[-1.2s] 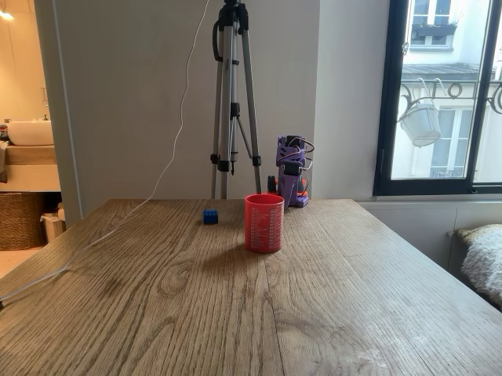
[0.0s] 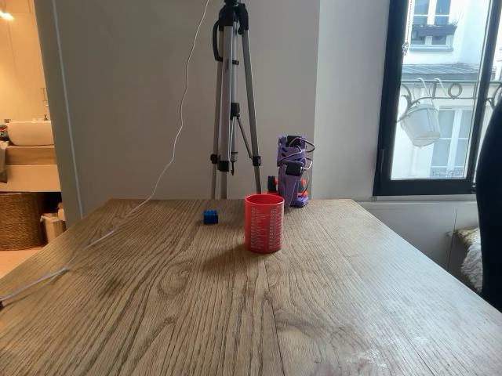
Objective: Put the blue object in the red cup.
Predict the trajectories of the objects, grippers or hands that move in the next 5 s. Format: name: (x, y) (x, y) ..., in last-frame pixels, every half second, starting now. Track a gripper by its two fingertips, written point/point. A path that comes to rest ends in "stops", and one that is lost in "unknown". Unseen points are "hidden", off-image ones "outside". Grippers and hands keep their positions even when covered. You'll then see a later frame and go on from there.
blue toy brick: (210, 217) (210, 217) (210, 217) (210, 217) (210, 217) (210, 217) (210, 217) (211, 200) (212, 172) (213, 144) (272, 163)
purple robot gripper: (286, 208)/(286, 211) (271, 205)/(273, 208) (255, 202)/(260, 205) (237, 200)/(249, 203) (216, 200)/(240, 205) (196, 200)/(231, 206) (187, 211)/(227, 215) (191, 201)/(226, 204) (197, 173)/(223, 177) (203, 146)/(220, 150) (266, 164)/(272, 167)

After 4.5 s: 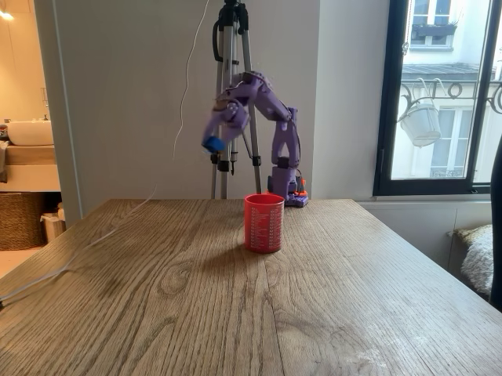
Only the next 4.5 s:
blue toy brick: (213, 144) (272, 163) hidden hidden hidden hidden hidden hidden hidden hidden
purple robot gripper: (203, 146)/(220, 150) (266, 164)/(272, 167) (272, 164)/(276, 177) (264, 160)/(267, 185) (256, 156)/(259, 193) (281, 145)/(282, 170) (306, 135)/(305, 148) (312, 159)/(311, 163) (296, 206)/(295, 208) (289, 208)/(289, 211)

